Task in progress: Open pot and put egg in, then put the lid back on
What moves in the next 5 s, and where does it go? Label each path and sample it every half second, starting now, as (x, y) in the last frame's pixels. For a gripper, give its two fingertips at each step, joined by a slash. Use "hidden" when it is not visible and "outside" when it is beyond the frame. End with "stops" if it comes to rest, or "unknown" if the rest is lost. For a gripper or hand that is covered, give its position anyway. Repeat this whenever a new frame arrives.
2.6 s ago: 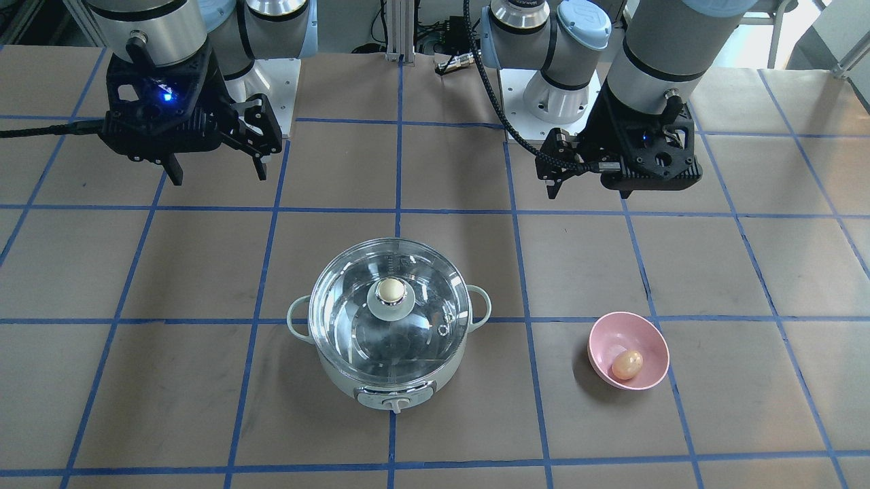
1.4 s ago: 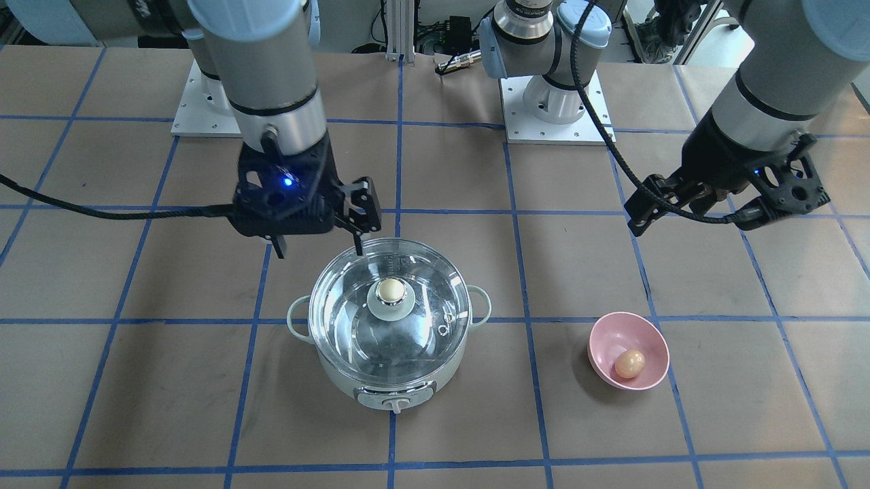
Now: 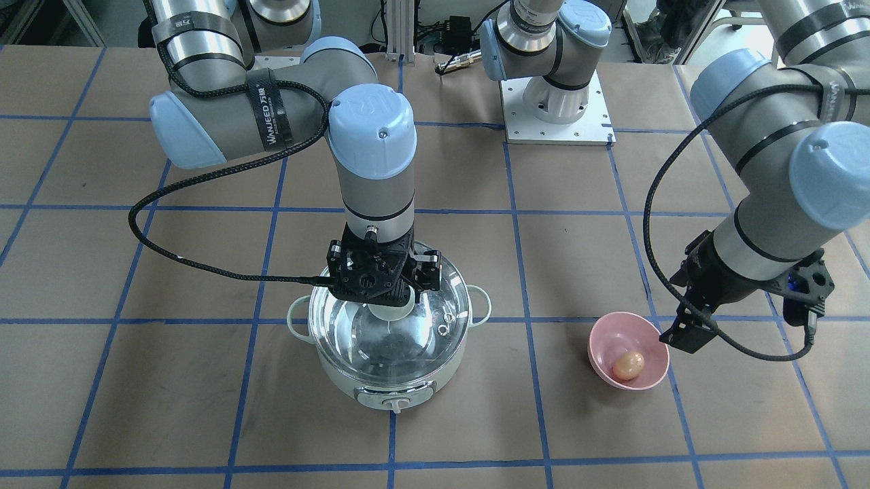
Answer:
glass pot lid: (390, 308) (361, 308) (331, 307) (300, 306) (208, 289) (123, 273) (126, 272) stops
robot's left gripper: (665, 297)/(658, 345) (645, 318)/(639, 351) (639, 321)/(632, 355) (657, 315)/(650, 353) (657, 315)/(651, 355) (654, 325)/(650, 368) (647, 332)/(645, 373) (642, 334)/(640, 372) (634, 336)/(631, 374) (630, 337)/(627, 375) (627, 337)/(624, 375)
robot's right gripper: (415, 298)/(365, 293) (408, 299)/(376, 296) (403, 296)/(369, 293) (307, 286)/(270, 285) (176, 272)/(134, 272) (140, 255)/(98, 254) (145, 254)/(104, 254) stops

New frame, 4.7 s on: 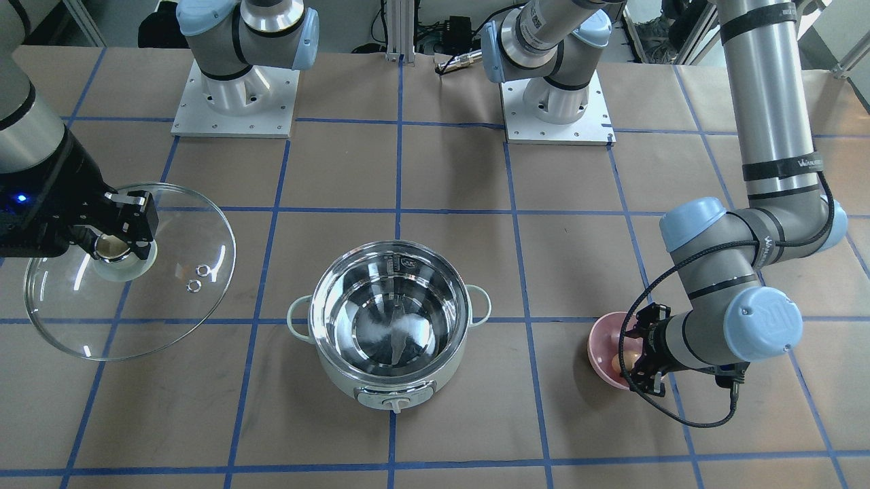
brown egg: (627, 364) (630, 359) (634, 353) (637, 348) (607, 346) (576, 344) (534, 341) (464, 336) (395, 331) (348, 327) (346, 326)
robot's left gripper: (629, 337)/(625, 375) (626, 338)/(623, 375) (623, 340)/(620, 367) (629, 341)/(627, 365) (644, 337)/(645, 363) (580, 332)/(584, 360) (489, 323)/(493, 351) (416, 315)/(422, 342) (380, 306)/(386, 336) (389, 281)/(381, 336) (492, 297)/(461, 338)

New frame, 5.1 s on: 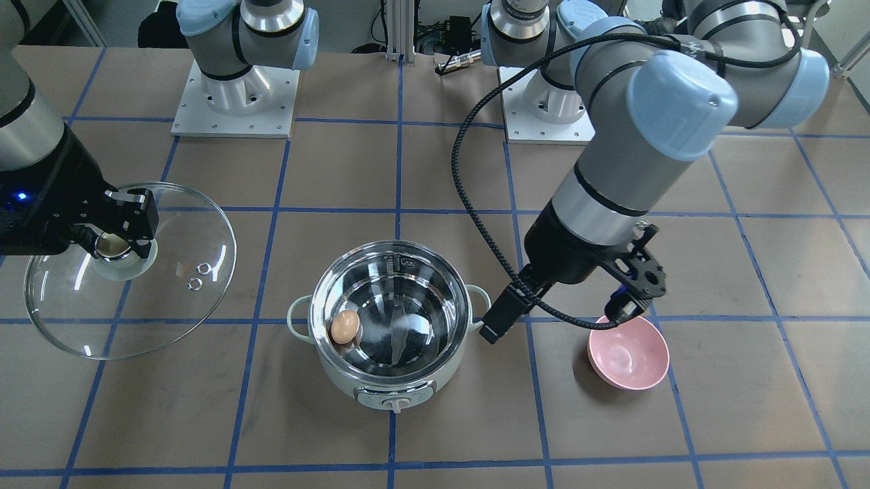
glass pot lid: (130, 270) (130, 269) (130, 269) (136, 269) (152, 270) (269, 284) (360, 297) (394, 306) stops
robot's left gripper: (510, 299)/(477, 338) (664, 289)/(615, 314) (728, 236)/(667, 256) (706, 198)/(646, 218) (684, 196)/(628, 220) (670, 196)/(612, 217) (651, 204)/(588, 212) (640, 209)/(577, 211) (641, 211)/(577, 213) (642, 215)/(579, 217) (641, 219)/(578, 221)
robot's right gripper: (147, 253)/(106, 253) (147, 252)/(106, 252) (147, 252)/(106, 252) (147, 252)/(106, 252) (204, 249)/(165, 247) (347, 273)/(312, 270) (404, 293)/(370, 289) (409, 297)/(377, 293) (408, 297)/(377, 293) (407, 296)/(376, 293) (412, 295)/(366, 289)

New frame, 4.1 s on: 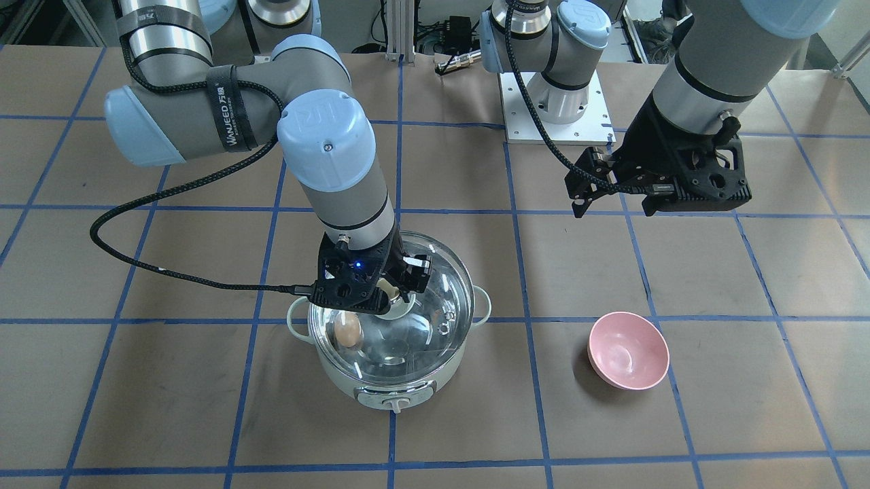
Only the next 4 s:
robot's right gripper: (408, 297)/(377, 293) (407, 296)/(376, 292) (415, 295)/(363, 288) (358, 277)/(291, 276) (226, 216)/(148, 221) (232, 197)/(154, 202) (239, 197)/(161, 200) stops

